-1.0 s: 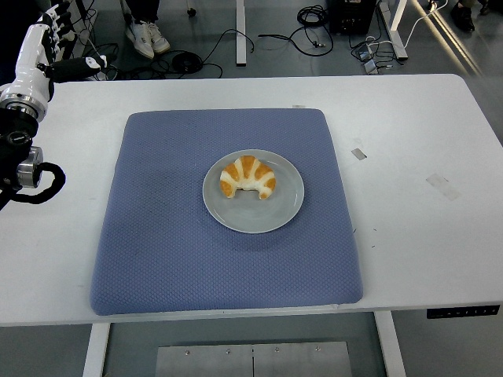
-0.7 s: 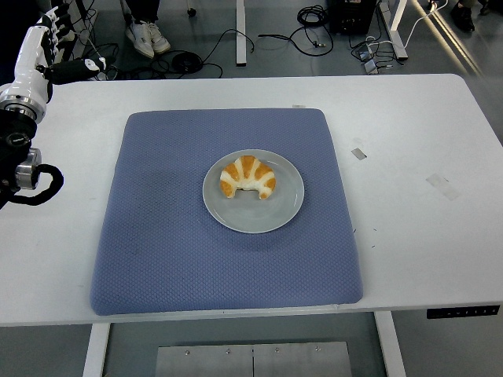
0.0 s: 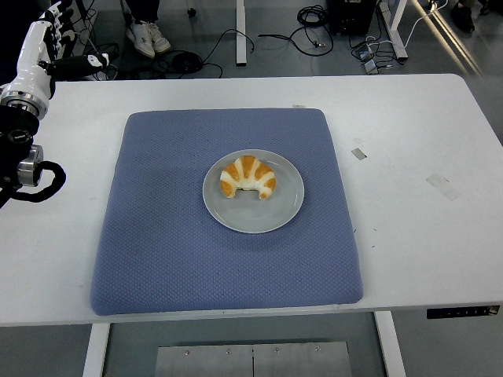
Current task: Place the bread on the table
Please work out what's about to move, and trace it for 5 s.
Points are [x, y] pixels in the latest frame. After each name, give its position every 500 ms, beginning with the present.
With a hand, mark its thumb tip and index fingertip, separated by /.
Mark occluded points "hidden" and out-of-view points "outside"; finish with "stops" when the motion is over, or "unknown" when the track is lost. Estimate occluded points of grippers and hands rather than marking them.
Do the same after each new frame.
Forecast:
white and black robot hand: [108, 57]/[71, 2] [111, 57]/[75, 2] [115, 60]/[78, 4] [155, 79]/[120, 18] [207, 102]/[189, 34] [235, 142]/[233, 74] [246, 172]/[256, 107] [243, 183]/[260, 122] [250, 190]/[268, 145] [244, 191]/[263, 151] [244, 190]/[259, 164]

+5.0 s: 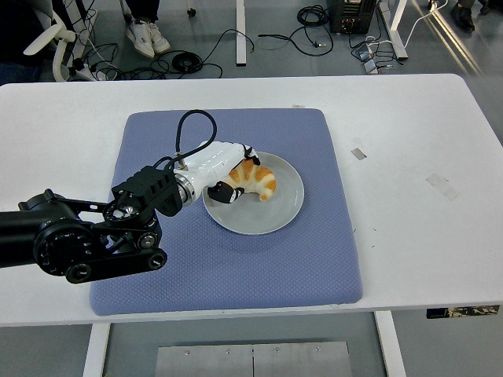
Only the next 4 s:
croissant bread: [248, 178] [245, 178] [241, 173] [224, 152] [179, 136] [144, 156] [153, 155] stops
white and black robot hand: [244, 190]/[259, 164] [241, 187]/[256, 165] [240, 174]/[250, 160] [222, 152]/[231, 140] [176, 136]/[184, 124] [141, 156]/[148, 145] [154, 149]/[158, 124] [159, 119]/[141, 53] [116, 72]/[83, 15]

